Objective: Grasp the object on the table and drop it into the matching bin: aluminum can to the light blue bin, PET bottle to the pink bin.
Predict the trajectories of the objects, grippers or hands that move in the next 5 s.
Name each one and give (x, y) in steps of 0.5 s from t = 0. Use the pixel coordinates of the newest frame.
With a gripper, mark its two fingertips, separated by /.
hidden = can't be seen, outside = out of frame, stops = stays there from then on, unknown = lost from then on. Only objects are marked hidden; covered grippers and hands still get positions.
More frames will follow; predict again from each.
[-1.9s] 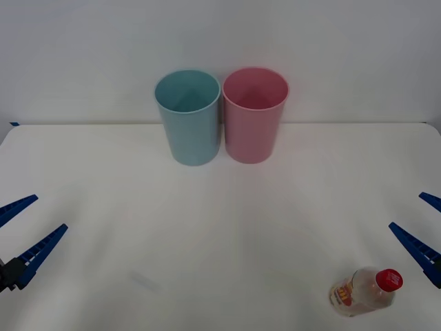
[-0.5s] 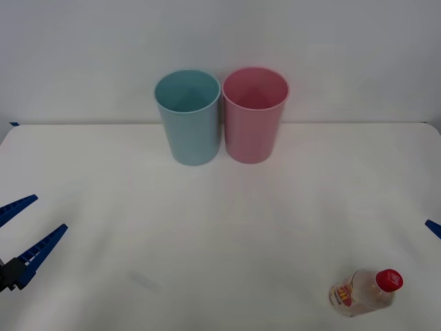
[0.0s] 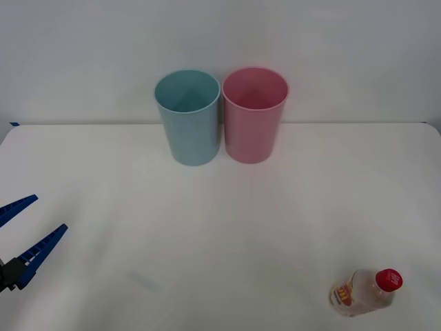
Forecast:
clear PET bottle with red cap: (364, 292) (364, 292) (364, 292) (364, 292) (364, 292) (364, 292) (364, 292) (364, 292) (363, 293) (358, 281) (352, 261)
robot's right gripper: outside outside outside (436, 329)/(437, 276) (400, 328)/(408, 277) (381, 330)/(394, 280) (354, 322)/(369, 273) (339, 314)/(356, 266) (344, 296)/(349, 282) (341, 290)/(346, 278) (333, 263)/(337, 251)

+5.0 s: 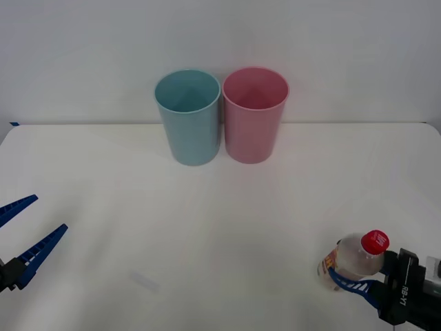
clear PET bottle with red cap: (352, 261) (337, 218) (323, 166) (310, 111) (293, 70) (280, 45) (269, 31) (258, 67) (255, 95) (254, 119) (251, 121)
robot's right gripper: (333, 263)/(337, 251) (317, 221)/(322, 210) (301, 169)/(307, 160) (288, 115)/(296, 109) (274, 73)/(281, 68) (264, 50)/(271, 46) (254, 38)/(261, 35) (247, 37)/(264, 30) (240, 48)/(270, 32) (255, 72)/(285, 52) (283, 113)/(311, 88)

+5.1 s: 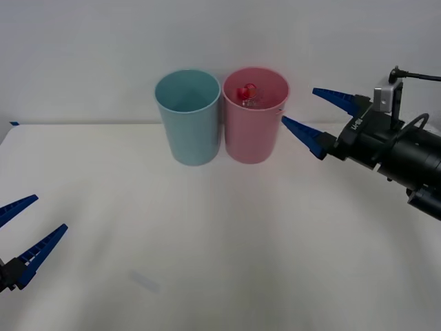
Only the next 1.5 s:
robot's right gripper: (286, 118)/(314, 93) (321, 164)/(350, 136) (353, 209)/(380, 177) (378, 245)/(404, 213)

